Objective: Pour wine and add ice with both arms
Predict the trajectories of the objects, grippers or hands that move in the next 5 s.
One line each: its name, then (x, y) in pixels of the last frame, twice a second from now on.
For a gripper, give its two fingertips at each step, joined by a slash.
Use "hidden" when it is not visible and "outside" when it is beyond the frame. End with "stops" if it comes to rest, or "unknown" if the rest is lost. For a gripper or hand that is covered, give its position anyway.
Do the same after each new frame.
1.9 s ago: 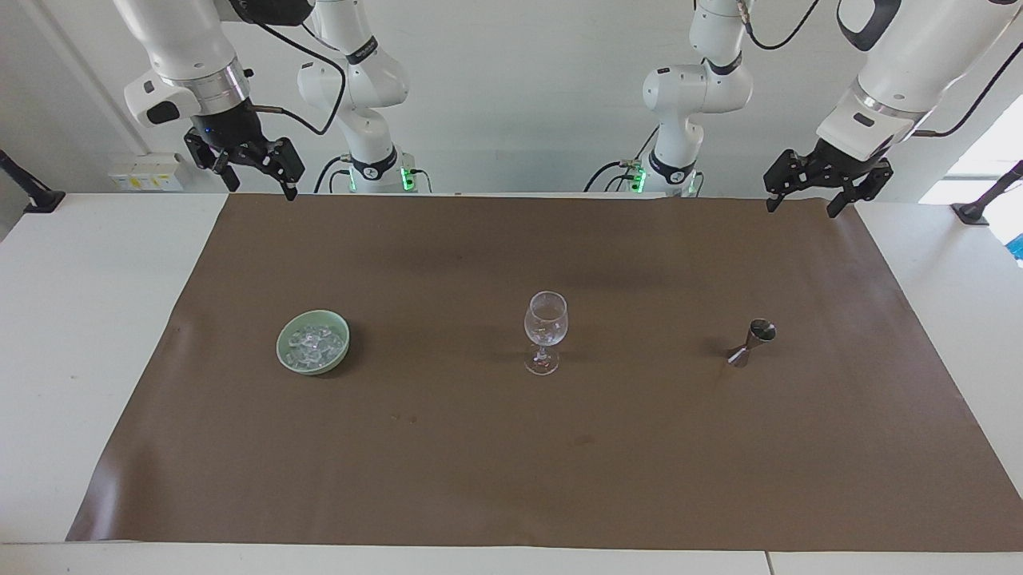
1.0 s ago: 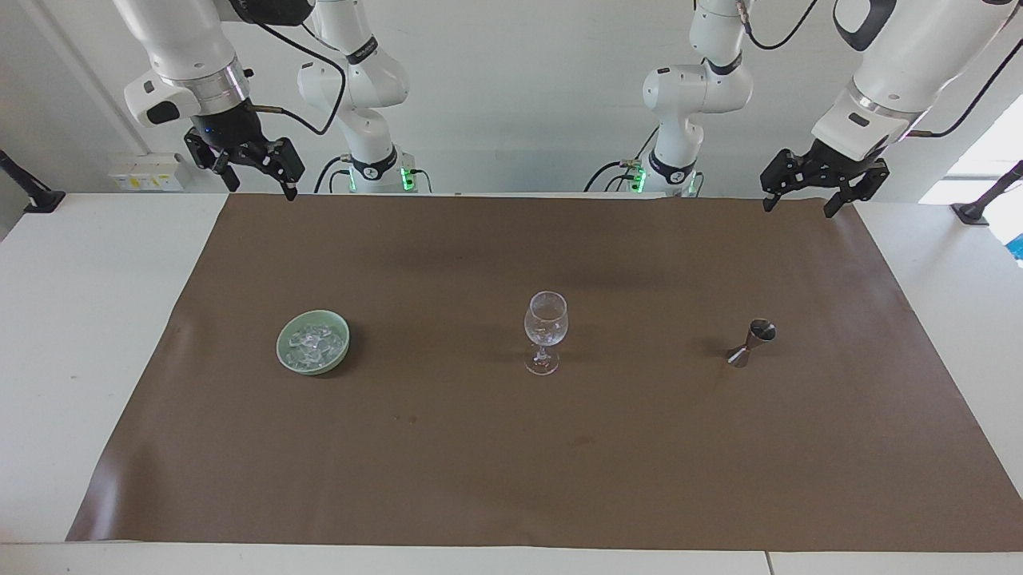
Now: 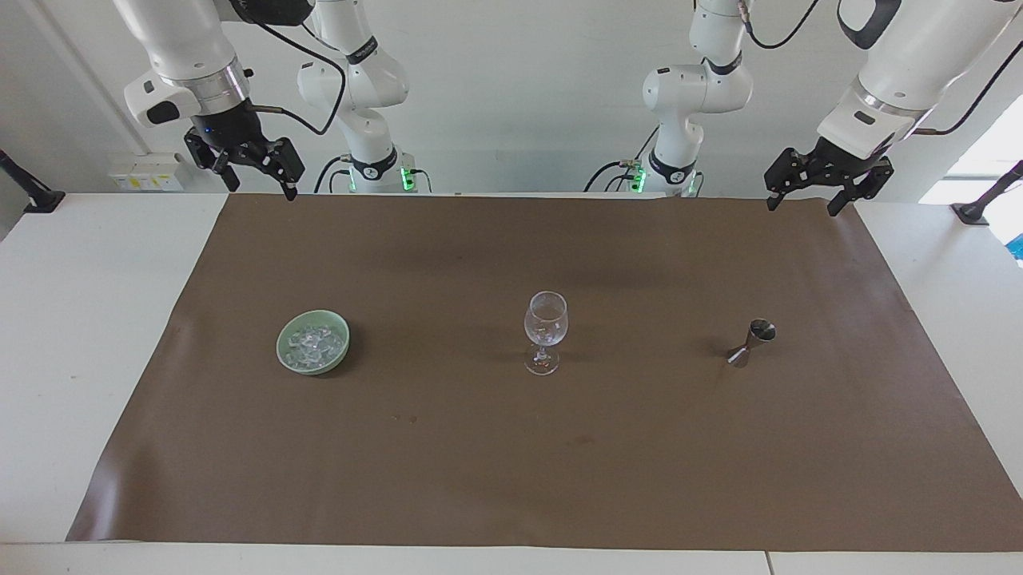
robot's left gripper: (774, 205)/(831, 210) (774, 205)/(830, 210) (776, 202)/(833, 206) (781, 204)/(836, 207) (787, 206)/(843, 208) (791, 207)/(847, 209) (787, 206)/(842, 209) (789, 209)/(844, 209) (785, 226)/(838, 226) (803, 268)/(847, 264) (811, 296)/(840, 282)

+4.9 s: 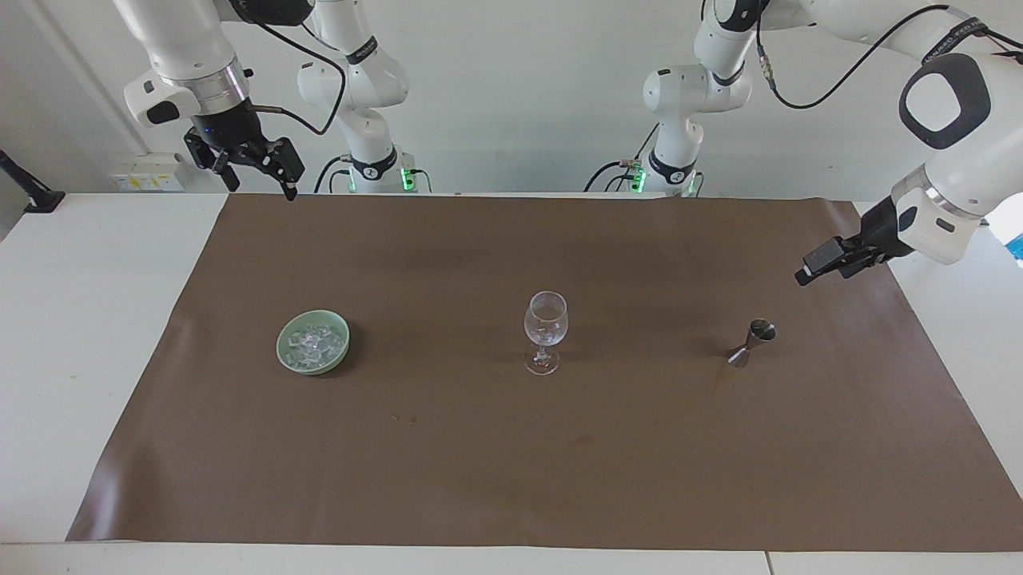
robot's left gripper: (806, 289)/(841, 278) (821, 314)/(838, 293) (843, 341)/(836, 307) (850, 364)/(826, 323) (838, 364)/(810, 324) (814, 358)/(785, 320) (796, 351)/(763, 317) (781, 350)/(745, 319) (765, 352)/(727, 324) (769, 356)/(729, 329) (769, 360)/(728, 334)

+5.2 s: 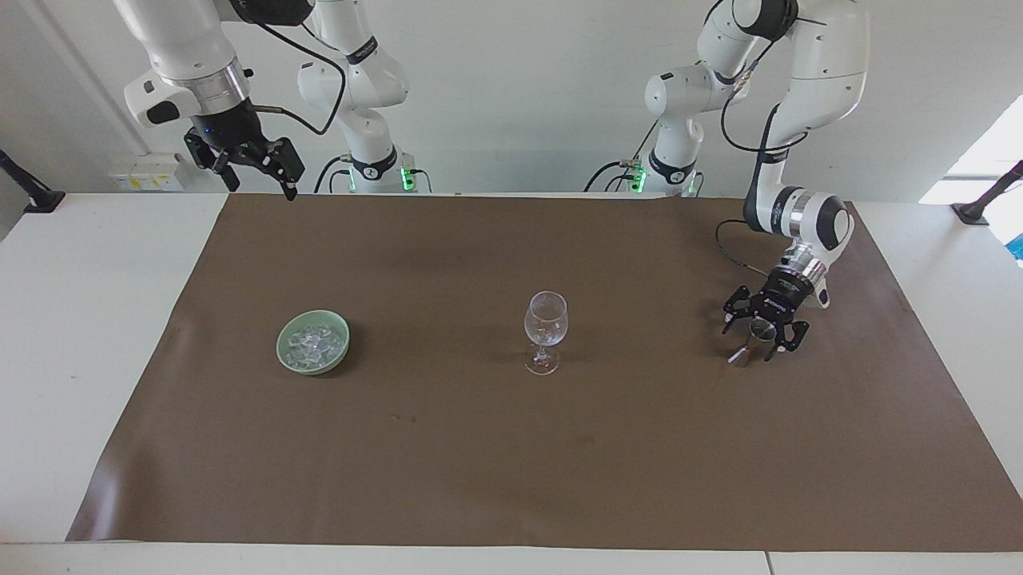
steel jigger: (751, 342) (751, 342) (753, 343) (757, 345) (759, 338) (713, 318) (664, 303) (625, 296) (608, 289) stops
robot's left gripper: (769, 360)/(730, 336) (762, 358)/(740, 345) (756, 356)/(746, 350) (763, 356)/(754, 350) (758, 350)/(748, 344) (713, 331)/(703, 324) (660, 317)/(651, 310) (625, 311)/(616, 305) (614, 301)/(605, 296) (607, 298)/(599, 295) (605, 297)/(598, 295)

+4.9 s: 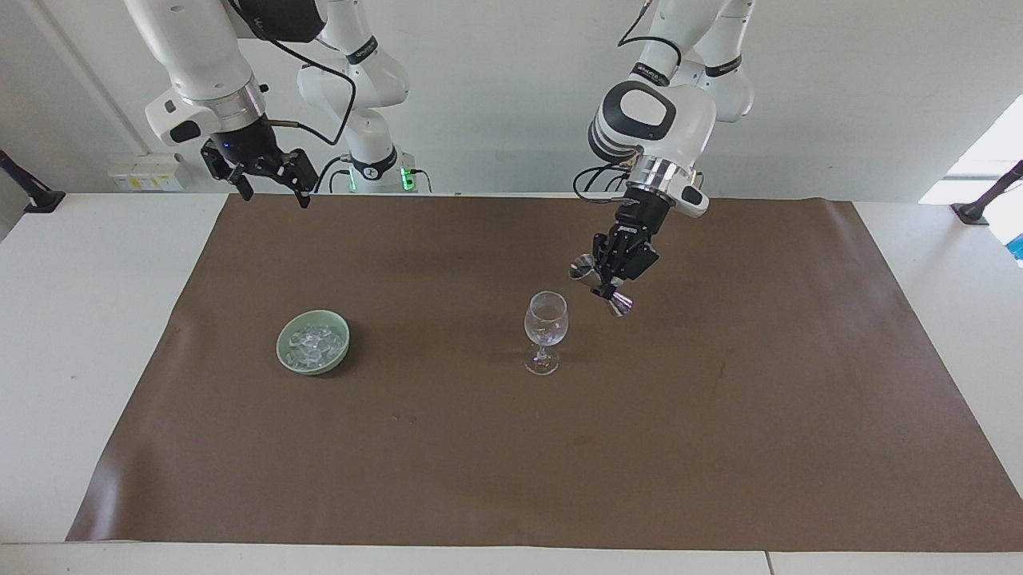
steel jigger: (601, 286) (599, 284) (596, 296) (597, 297) (593, 298) (584, 299) (585, 299) (583, 302) (582, 307) (604, 322) (625, 328)
robot's left gripper: (605, 297)/(598, 295) (604, 305)/(599, 304) (603, 307)/(600, 307) (602, 306)/(601, 307) (589, 306)/(591, 307) (583, 307)/(588, 310) (585, 307)/(590, 310) (581, 310)/(585, 312) (585, 320)/(584, 319) (612, 335)/(606, 332) (650, 347)/(643, 342)
robot's right gripper: (251, 195)/(304, 202) (253, 194)/(306, 201) (253, 194)/(306, 201) (254, 194)/(307, 201) (255, 194)/(307, 201) (255, 194)/(307, 201) (255, 194)/(307, 201) (255, 195)/(308, 202) (256, 194)/(308, 201) (254, 203)/(307, 207) (274, 235)/(328, 236)

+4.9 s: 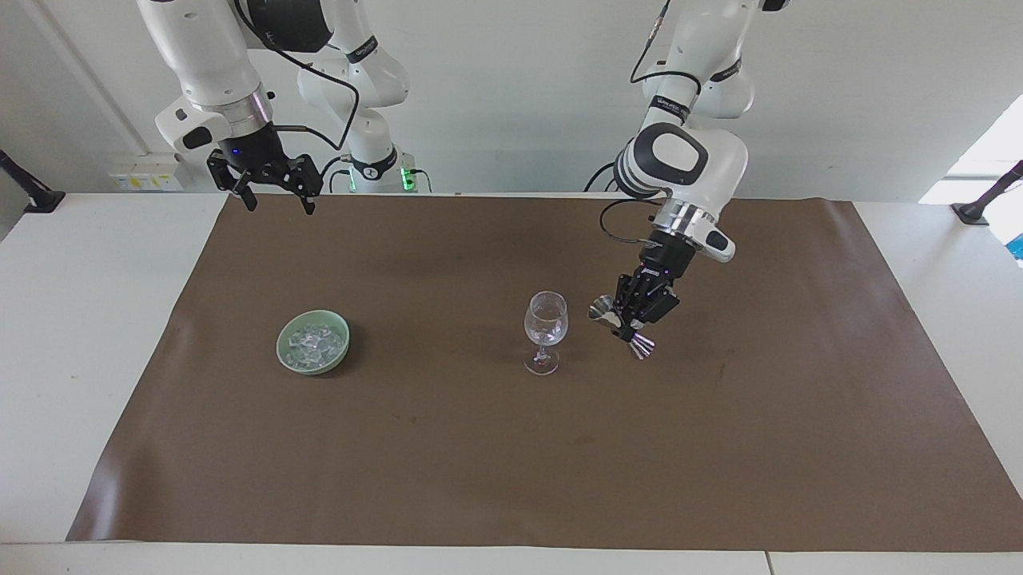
steel jigger: (620, 327) (652, 330) (687, 333) (725, 327) (748, 315) (759, 316) (761, 318) (755, 324) (749, 333) stops
robot's left gripper: (644, 346)/(637, 342) (682, 346)/(673, 342) (726, 348)/(715, 342) (735, 339)/(725, 331) (752, 328)/(743, 319) (765, 331)/(757, 322) (762, 332)/(753, 324) (756, 337)/(748, 330) (752, 347)/(743, 340) stops
robot's right gripper: (268, 227)/(322, 229) (284, 273)/(338, 268) (291, 323)/(341, 315) (285, 340)/(333, 333) (295, 341)/(333, 335) (300, 340)/(333, 334) (298, 342)/(330, 337) (296, 342)/(327, 338) (300, 342)/(322, 339) (306, 342)/(319, 340) (308, 338)/(322, 336)

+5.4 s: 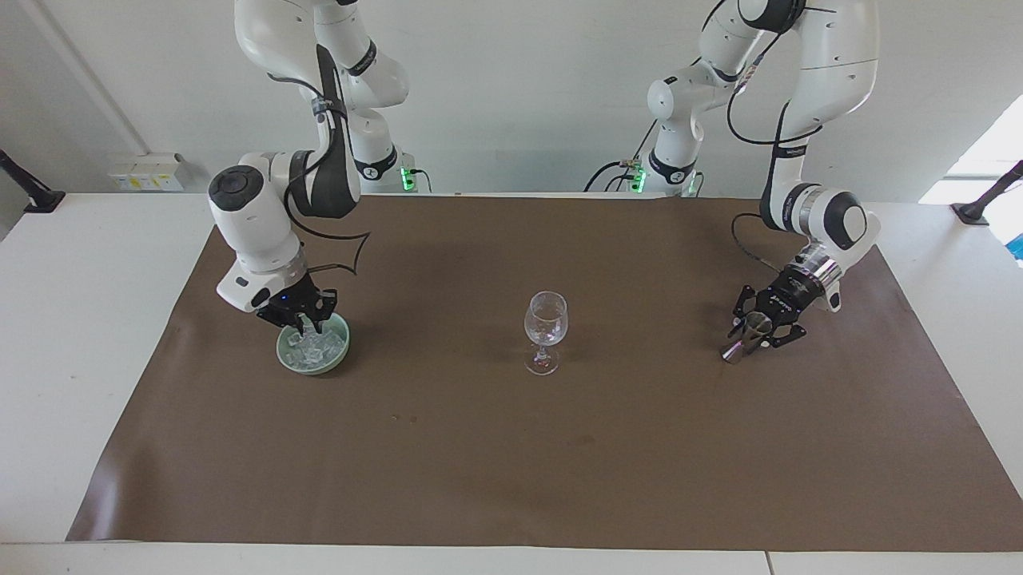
clear ice cube: (310, 331) (363, 309) (408, 301) (512, 300) (550, 299) (549, 306) (545, 332) stops
robot's left gripper: (758, 355)/(732, 334) (777, 357)/(738, 327) (791, 351)/(750, 322) (790, 342)/(750, 314) (777, 333)/(750, 306) (788, 328)/(777, 302) (794, 324)/(804, 303) (785, 313)/(814, 301) (770, 286)/(814, 283) (744, 273)/(795, 276) (763, 236)/(821, 239)
robot's right gripper: (305, 328)/(319, 326) (357, 311)/(371, 310) (453, 304)/(467, 304) (537, 293)/(550, 294) (550, 300)/(562, 301) (549, 303)/(561, 305) (535, 298)/(571, 304) (503, 309)/(550, 314) (427, 291)/(480, 298) (381, 241)/(435, 251) (323, 210)/(379, 222)

